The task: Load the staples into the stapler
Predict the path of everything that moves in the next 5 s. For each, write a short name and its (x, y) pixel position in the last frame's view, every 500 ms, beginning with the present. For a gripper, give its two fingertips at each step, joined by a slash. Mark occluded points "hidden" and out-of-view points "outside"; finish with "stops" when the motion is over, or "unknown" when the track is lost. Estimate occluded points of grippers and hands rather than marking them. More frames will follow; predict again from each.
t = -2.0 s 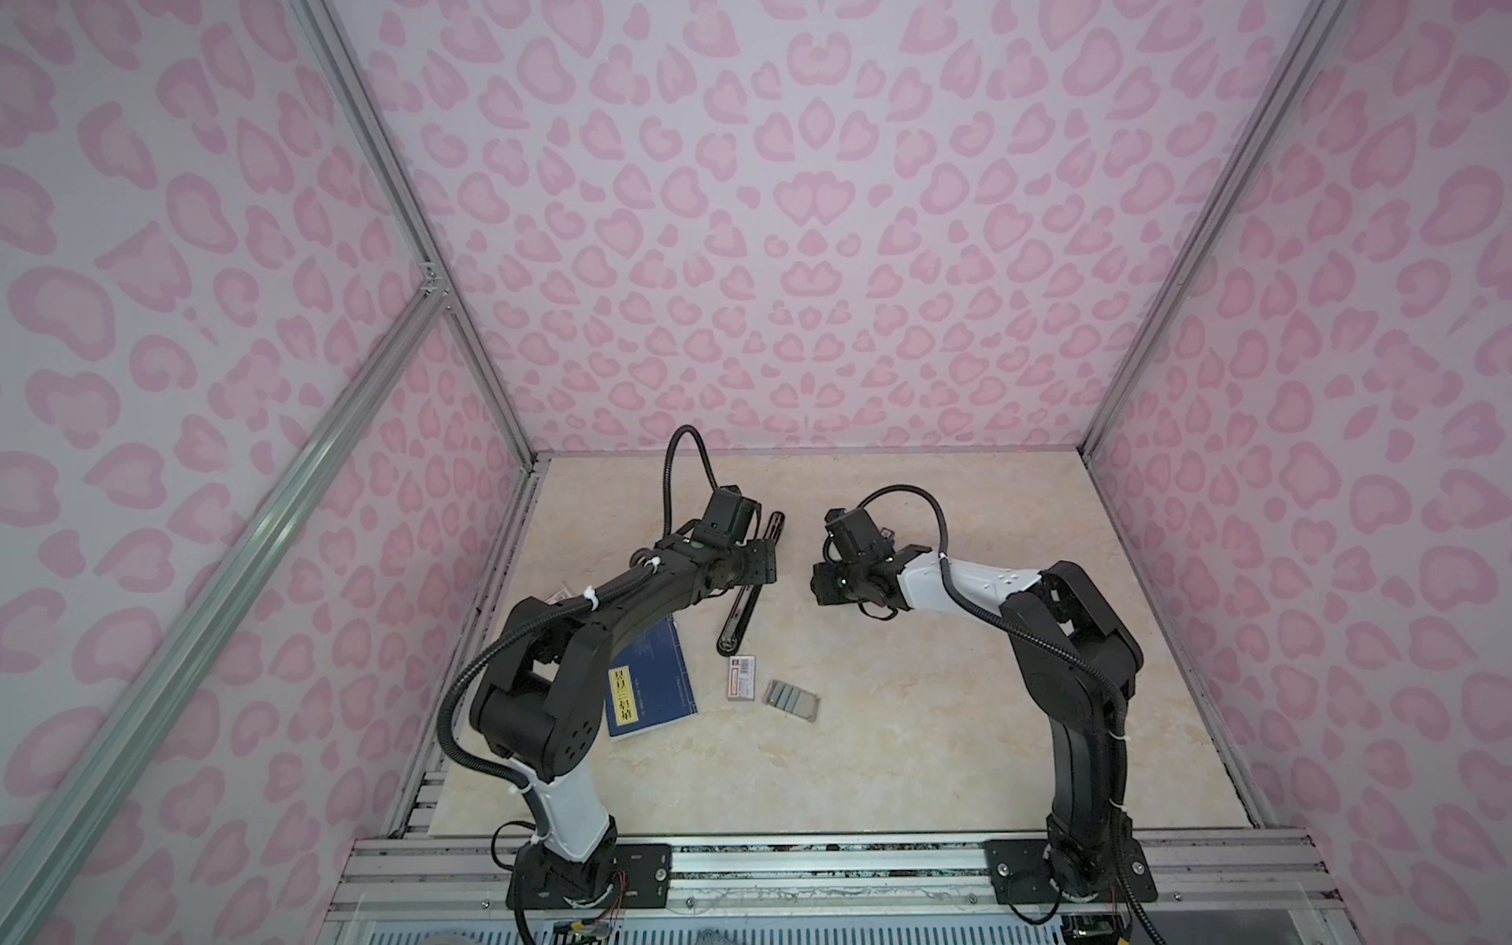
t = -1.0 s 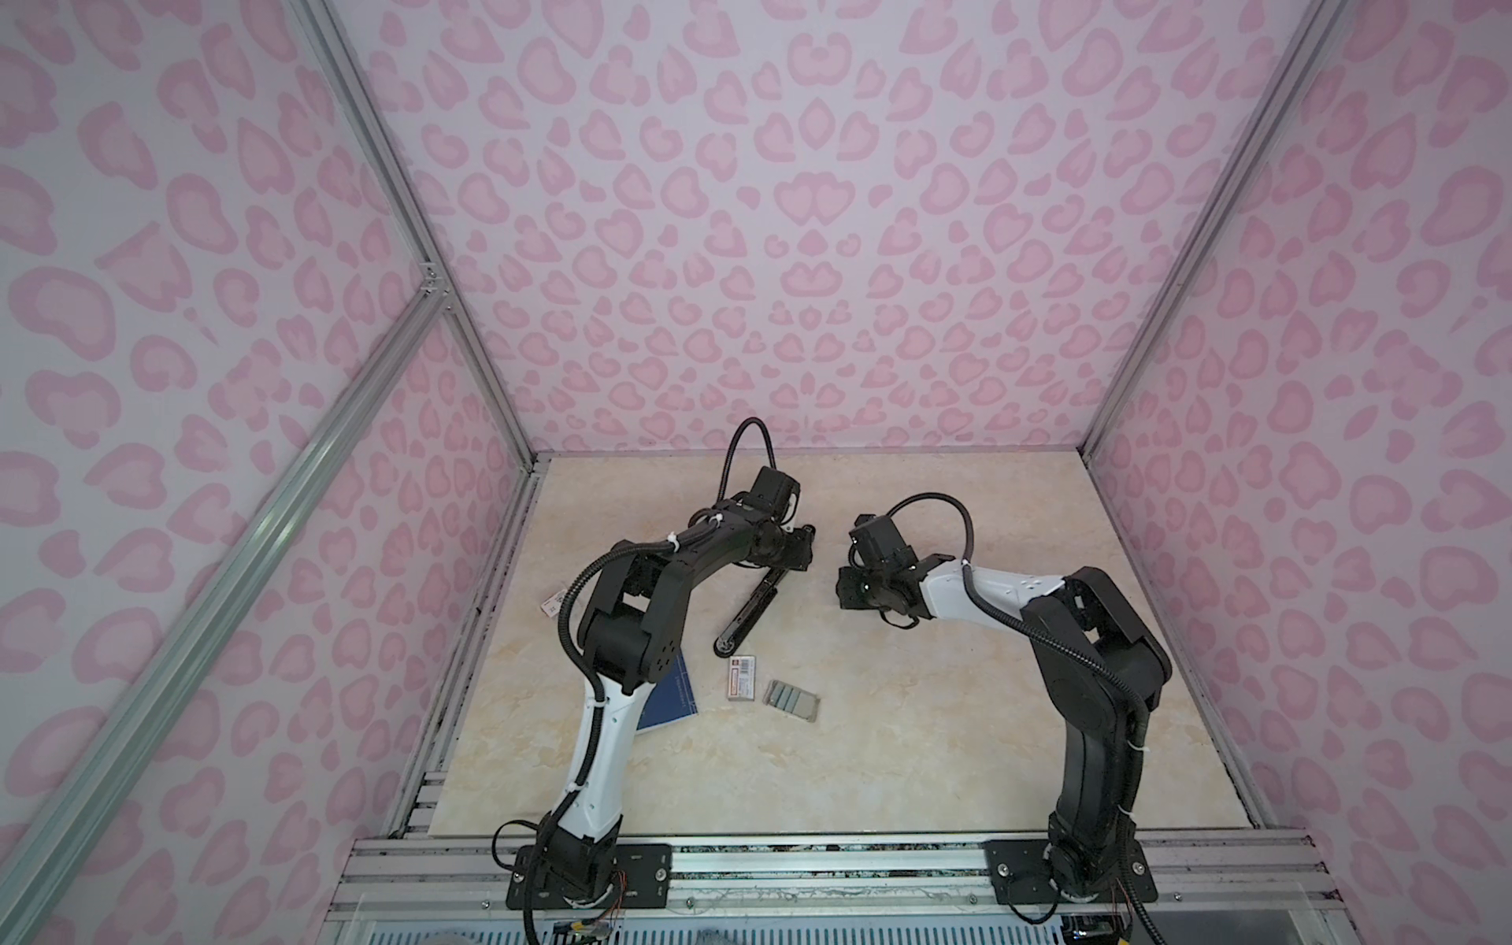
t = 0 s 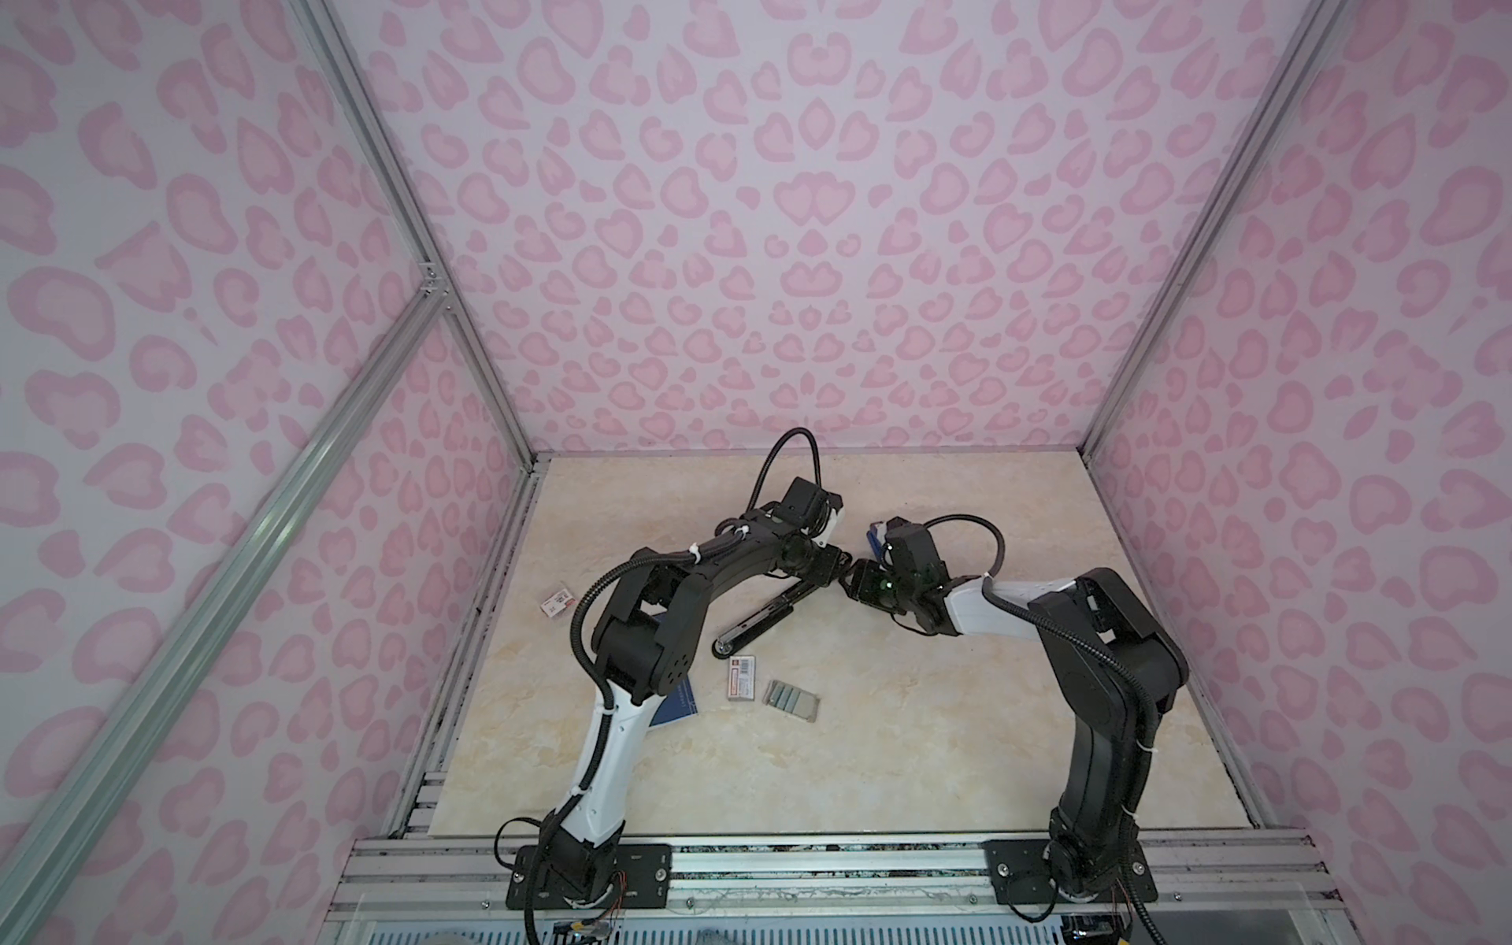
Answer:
white and red staple box: (742, 678) (782, 713) (798, 728) stops
tray of silver staples: (791, 699) (881, 780) (917, 813) stops
robot's left gripper: (823, 568)/(839, 573) (830, 567)/(840, 571) (823, 568)/(833, 572) (820, 566)/(830, 570) (827, 570)/(836, 574) (830, 573)/(842, 579) (804, 581)/(823, 590) (737, 644)/(763, 651) (732, 676)/(757, 683) (744, 676)/(757, 680) (748, 676)/(757, 679)
robot's right gripper: (842, 577)/(861, 585) (847, 564)/(865, 577) (839, 554)/(854, 568) (833, 549)/(844, 562) (836, 546)/(847, 560) (830, 550)/(837, 560) stops

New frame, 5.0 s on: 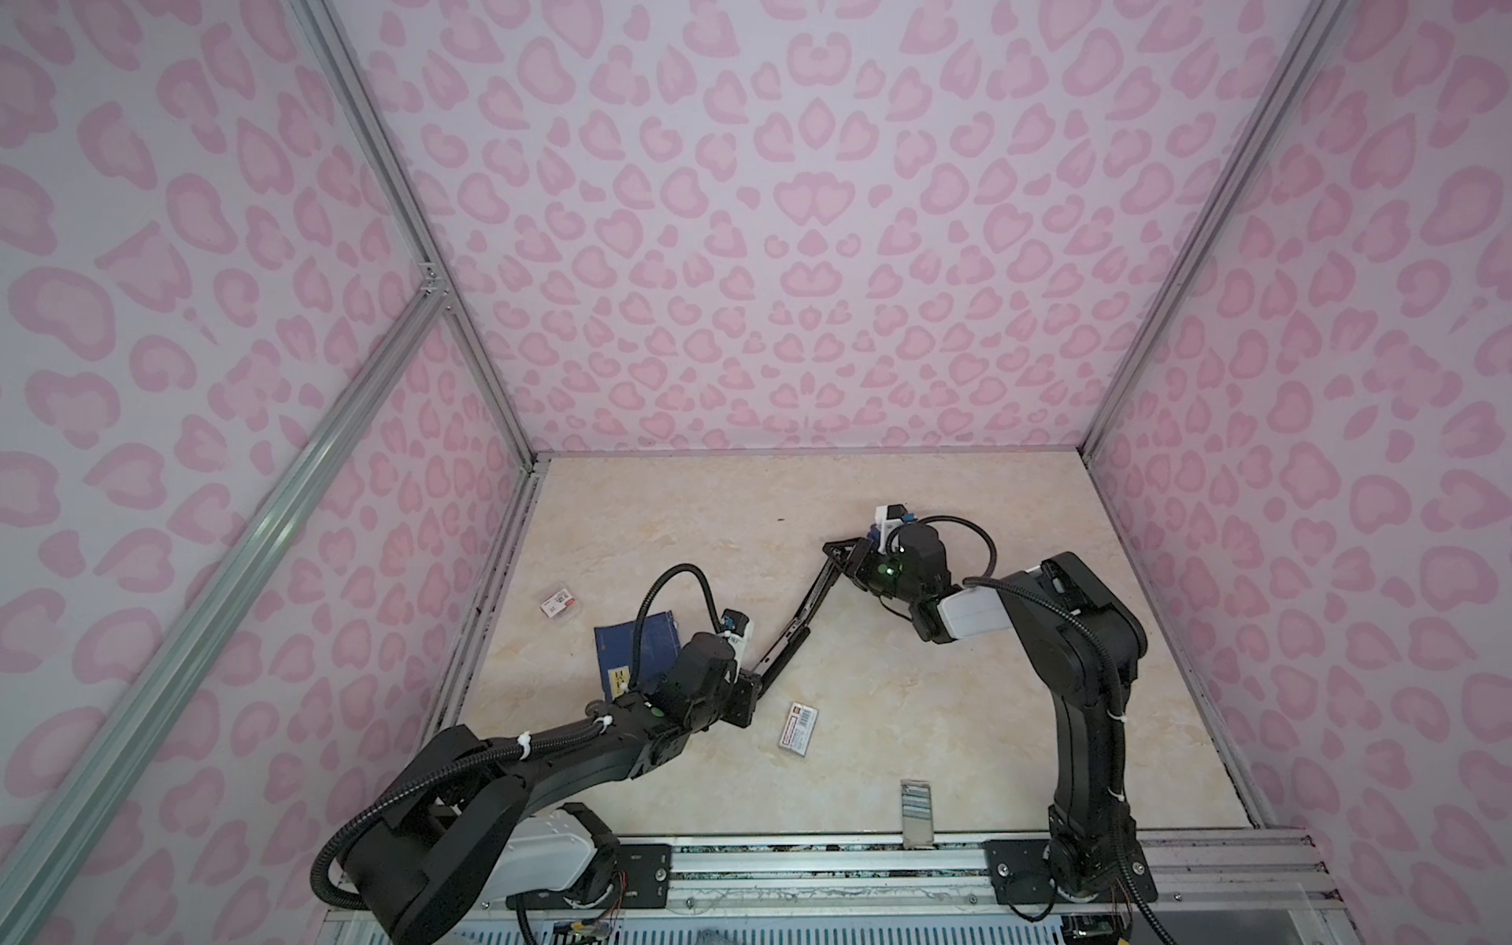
robot's left gripper: (748, 676)/(757, 679) (750, 669)/(758, 673) (752, 664)/(761, 667) (753, 659)/(762, 662) (749, 661)/(758, 665) (748, 653)/(758, 657) (751, 644)/(760, 647) (754, 627)/(764, 631) (758, 621)/(767, 625) (753, 629)/(762, 632) (752, 641)/(760, 644)
robot's right gripper: (825, 547)/(832, 554) (812, 541)/(824, 545) (796, 548)/(810, 548) (784, 562)/(800, 558) (773, 576)/(790, 569) (768, 581)/(786, 573) (768, 585)/(786, 577) (766, 589)/(784, 580) (762, 598)/(782, 587) (753, 610)/(773, 599) (816, 620)/(837, 614)

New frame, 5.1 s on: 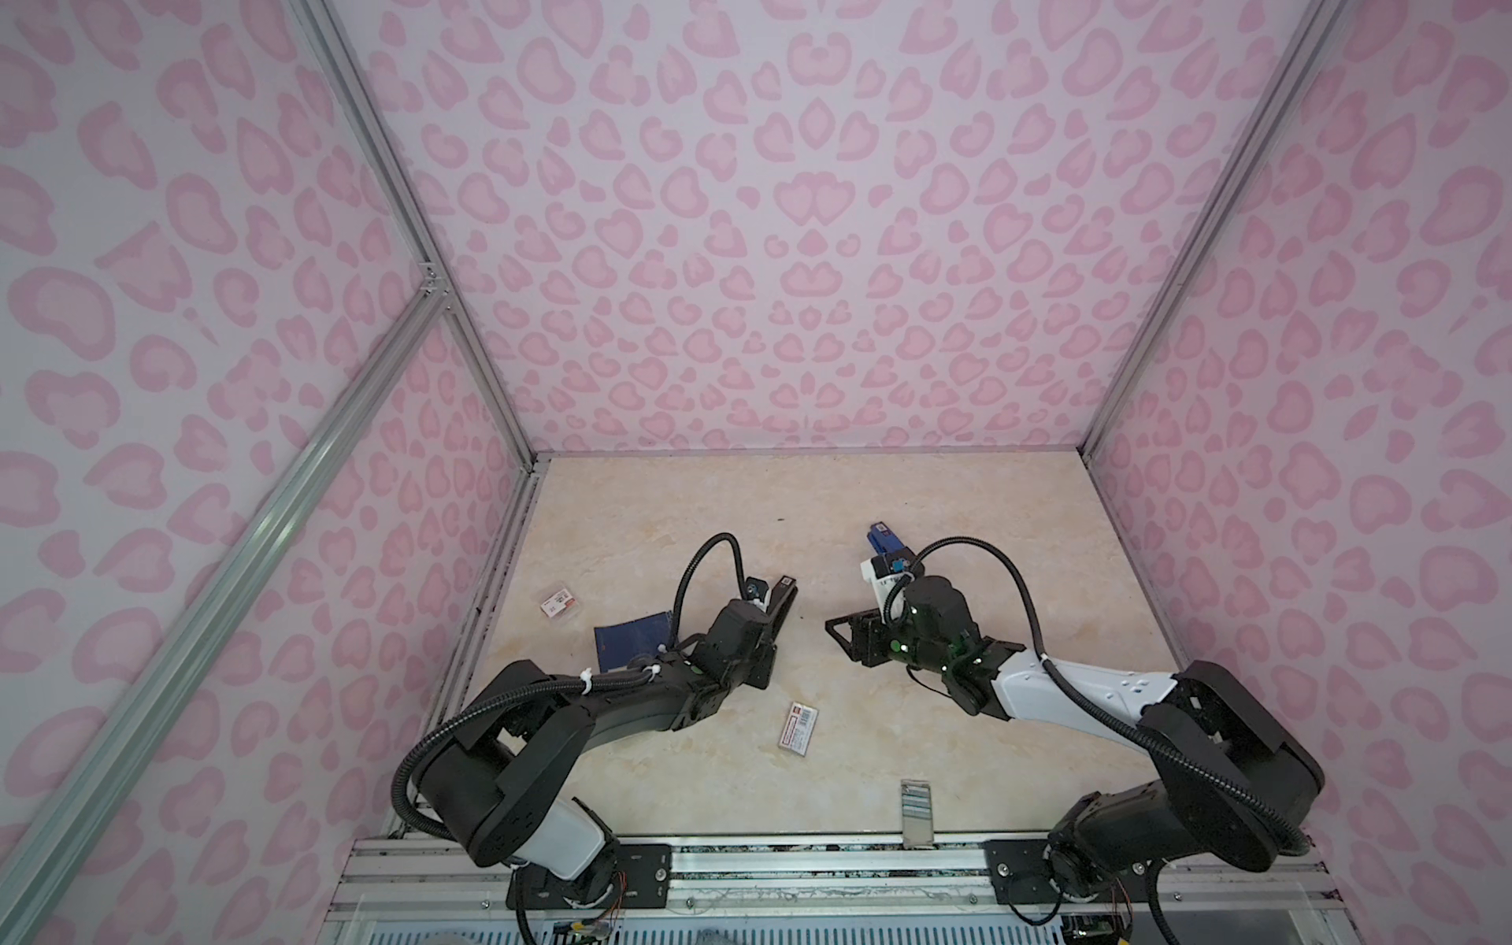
black stapler: (772, 614) (775, 615) (775, 617) (770, 617) (771, 615) (781, 595) (801, 564) stops
robot's left gripper: (754, 640)/(763, 643) (739, 652)/(762, 659) (739, 620)/(776, 627) (754, 632)/(766, 636) (752, 638)/(767, 642) (762, 605)/(776, 608) (790, 570)/(805, 573) (777, 563)/(809, 567) (725, 583)/(783, 586) (635, 589)/(697, 583) (553, 602)/(613, 585)
robot's right gripper: (826, 625)/(846, 620) (834, 624)/(854, 620) (833, 631)/(854, 625) (838, 646)/(858, 640) (839, 646)/(858, 640) (858, 634)/(878, 628) (897, 633)/(918, 630) (907, 631)/(934, 630) (895, 620)/(943, 616) (927, 583)/(988, 583) (1012, 593)/(1078, 607)

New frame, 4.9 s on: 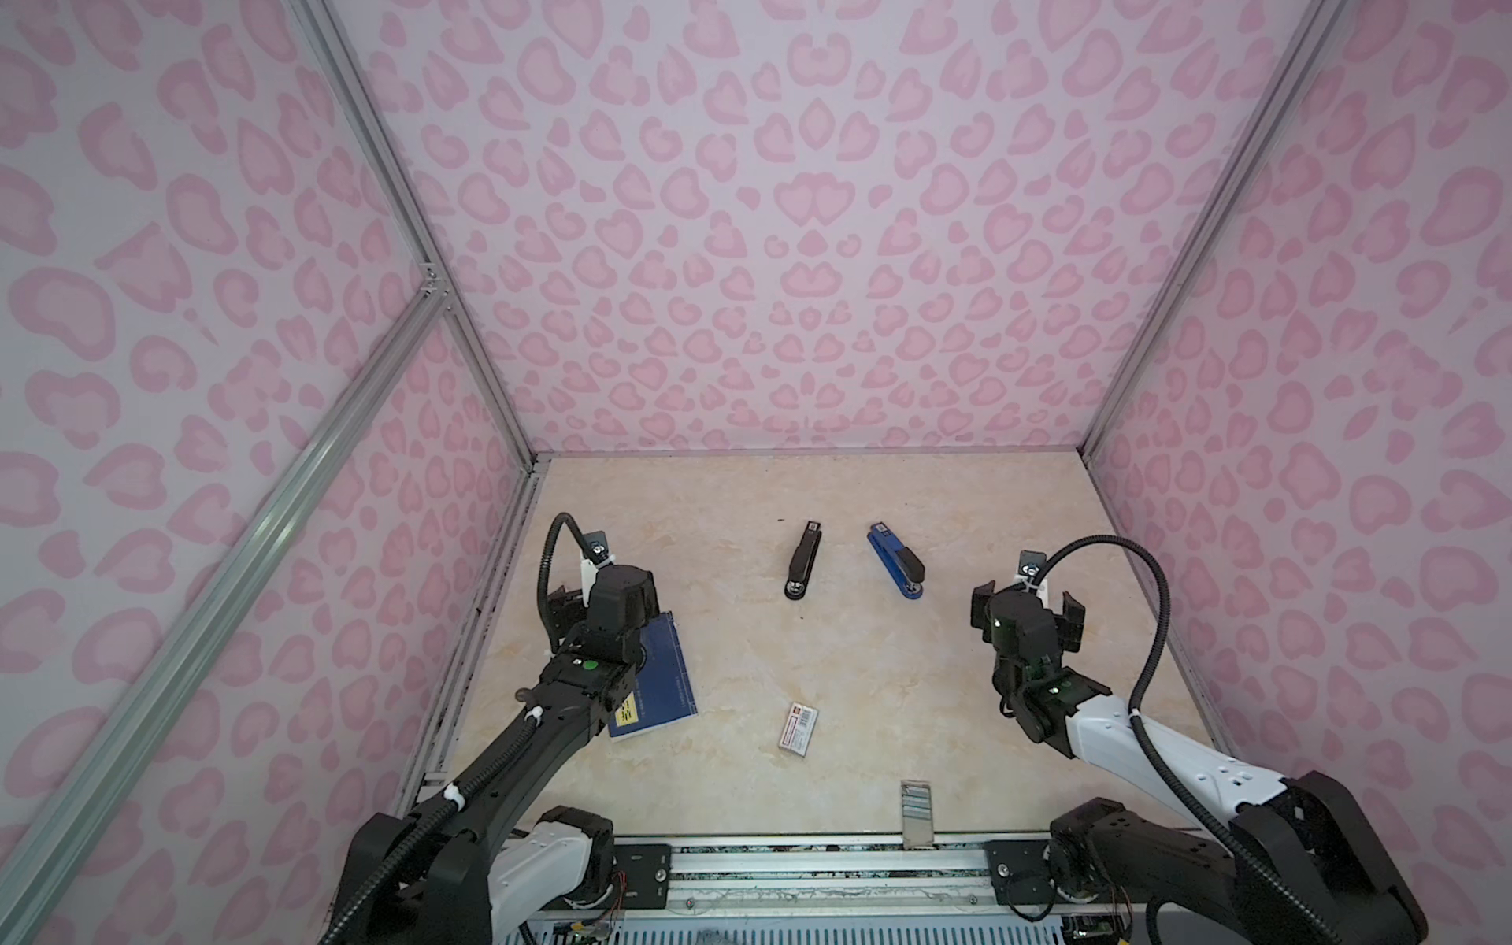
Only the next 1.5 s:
robot's right gripper: (995, 584)/(1062, 595) (1014, 586)/(1078, 600) (1016, 560)/(1078, 573) (1002, 572)/(1063, 581)

